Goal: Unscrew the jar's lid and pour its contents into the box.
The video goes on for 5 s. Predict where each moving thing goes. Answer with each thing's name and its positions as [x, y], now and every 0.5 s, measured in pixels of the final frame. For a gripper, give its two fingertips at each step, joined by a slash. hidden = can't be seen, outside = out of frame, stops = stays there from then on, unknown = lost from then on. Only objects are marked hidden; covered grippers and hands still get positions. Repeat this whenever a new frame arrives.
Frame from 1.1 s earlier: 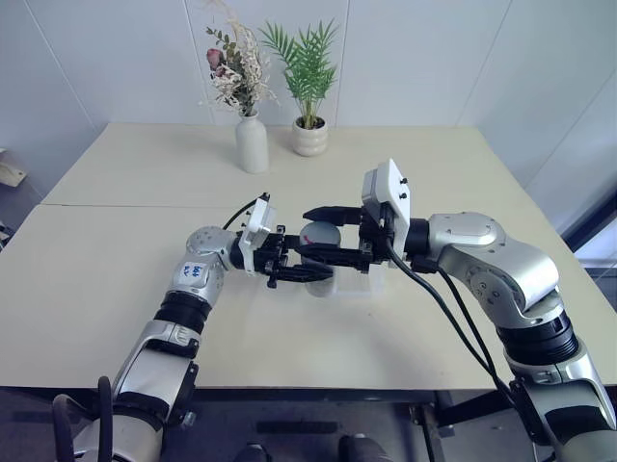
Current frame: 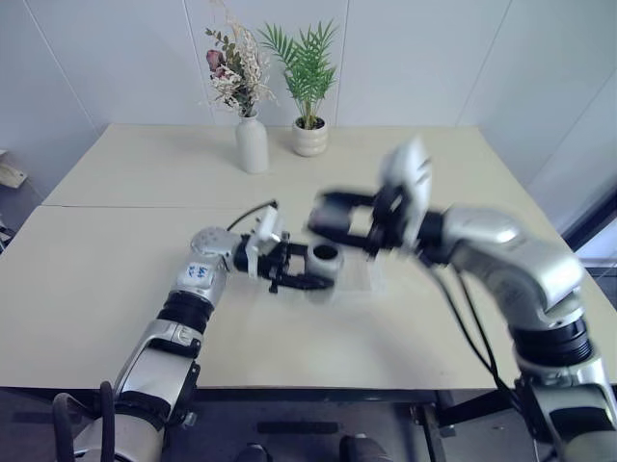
silver metal jar: [322, 272] [319, 285] [305, 257] [284, 234] [279, 228] [283, 223] [305, 216] [334, 208] [349, 206] [363, 194] [343, 179]
round silver lid with red mark: [331, 218] [366, 164] [414, 198] [443, 257] [442, 293] [442, 302] [443, 304] [443, 304] [443, 304] [448, 307] [453, 309]
small brown pellet: hidden hidden hidden hidden hidden hidden hidden hidden [345, 252] [347, 272] [347, 288]
left gripper: [334, 284]/[329, 253] [331, 299]/[329, 271] [317, 269]/[314, 241] [298, 244]/[293, 220] [293, 238]/[288, 214] [297, 234]/[292, 209] [315, 230]/[311, 204] [341, 212]/[335, 209] [362, 205]/[354, 207] [383, 195]/[373, 186] [361, 181]/[343, 167]
right gripper: [308, 226]/[319, 195] [335, 171]/[353, 135] [383, 201]/[406, 175] [419, 253]/[446, 239] [422, 284]/[450, 277] [414, 288]/[448, 274] [415, 296]/[450, 268] [422, 304]/[456, 268] [425, 299]/[461, 264] stops

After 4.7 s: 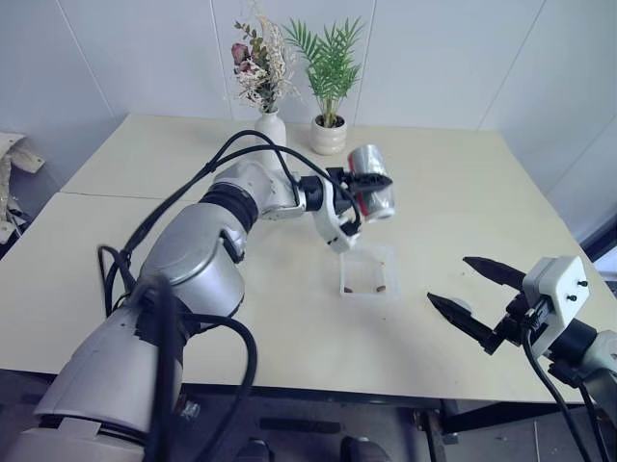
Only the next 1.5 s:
silver metal jar: [371, 183] [318, 175] [297, 234] [297, 243]
left gripper: [392, 181]/[381, 174] [334, 181]/[310, 161] [312, 233]/[292, 223] [312, 250]/[291, 229]
right gripper: [427, 294]/[463, 259] [428, 298]/[460, 262] [423, 288]/[451, 250] [424, 293]/[450, 255]

